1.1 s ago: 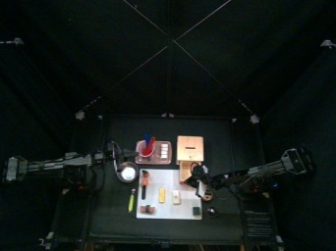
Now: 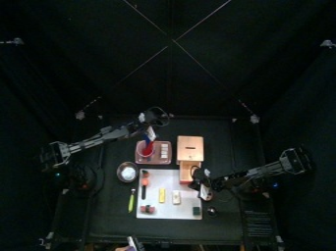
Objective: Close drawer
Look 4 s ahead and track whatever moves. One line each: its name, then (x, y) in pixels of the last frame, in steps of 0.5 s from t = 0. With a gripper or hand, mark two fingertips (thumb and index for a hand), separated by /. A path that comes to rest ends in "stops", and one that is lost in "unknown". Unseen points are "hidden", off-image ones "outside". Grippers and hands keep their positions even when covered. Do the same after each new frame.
wooden drawer with red front: (190, 172) (190, 172) (190, 172) (190, 172) (190, 172) (190, 166) (190, 156) stops
hand on the left: (128, 249)/(127, 247) (144, 247)/(145, 238) (150, 249)/(152, 241) (151, 249)/(153, 242) (151, 249)/(153, 241) (151, 249)/(153, 241) (151, 249)/(153, 241) (150, 248)/(152, 239) (142, 249)/(144, 239)
robot's left gripper: (162, 126)/(162, 126) (183, 123)/(183, 123) (187, 128)/(187, 128) (188, 136)/(188, 136) (188, 136)/(188, 136) (188, 136)/(188, 136) (188, 136)/(188, 136) (188, 136)/(188, 136) (188, 126)/(188, 126)
robot's right gripper: (188, 187)/(189, 186) (190, 190)/(191, 189) (190, 191)/(191, 190) (190, 191)/(190, 190) (190, 190)/(191, 189) (191, 180)/(191, 178) (191, 166)/(192, 165) (190, 164)/(191, 162) (189, 174)/(190, 173)

